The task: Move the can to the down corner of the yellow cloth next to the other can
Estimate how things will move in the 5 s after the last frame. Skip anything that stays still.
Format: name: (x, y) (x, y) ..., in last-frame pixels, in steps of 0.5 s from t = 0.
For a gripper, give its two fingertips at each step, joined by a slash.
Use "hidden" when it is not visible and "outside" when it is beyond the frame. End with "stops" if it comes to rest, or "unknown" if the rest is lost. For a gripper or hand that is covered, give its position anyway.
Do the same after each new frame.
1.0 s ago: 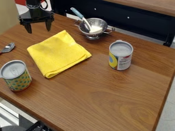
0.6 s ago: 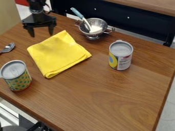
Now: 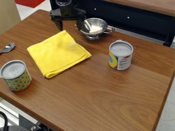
can with yellow and white label: (121, 55) (121, 55) (121, 55) (121, 55) (121, 55) (113, 60) (105, 64) (92, 69) (75, 73) (68, 75) (68, 75)
black robot gripper: (61, 31)/(79, 30) (93, 27)/(111, 30) (105, 27)/(121, 33) (113, 32)/(130, 39) (123, 40)/(140, 48) (114, 46)/(130, 55) (106, 53)/(120, 61) (93, 56)/(106, 66) (77, 58)/(90, 70) (70, 58)/(83, 69) (76, 45)/(93, 52)

